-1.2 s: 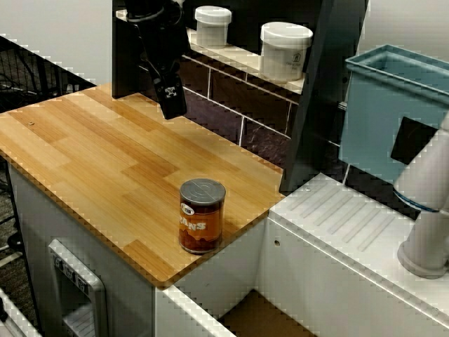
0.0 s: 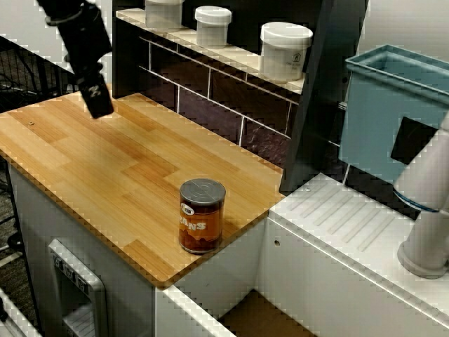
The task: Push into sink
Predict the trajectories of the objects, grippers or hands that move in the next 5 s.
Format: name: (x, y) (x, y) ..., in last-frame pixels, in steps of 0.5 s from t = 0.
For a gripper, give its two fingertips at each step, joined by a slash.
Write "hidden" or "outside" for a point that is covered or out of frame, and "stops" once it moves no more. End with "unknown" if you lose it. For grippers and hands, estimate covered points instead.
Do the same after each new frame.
orange can of beans: (201, 216) (201, 216) (201, 216) (201, 216) (203, 216) (241, 285) (264, 325) (270, 313) stops
black robot gripper: (102, 116)/(103, 99) (115, 152)/(123, 131) (128, 187)/(143, 163) (141, 218)/(160, 190) (153, 238)/(173, 208) (190, 249)/(204, 217) (234, 256)/(240, 223) (230, 251)/(235, 218) stops

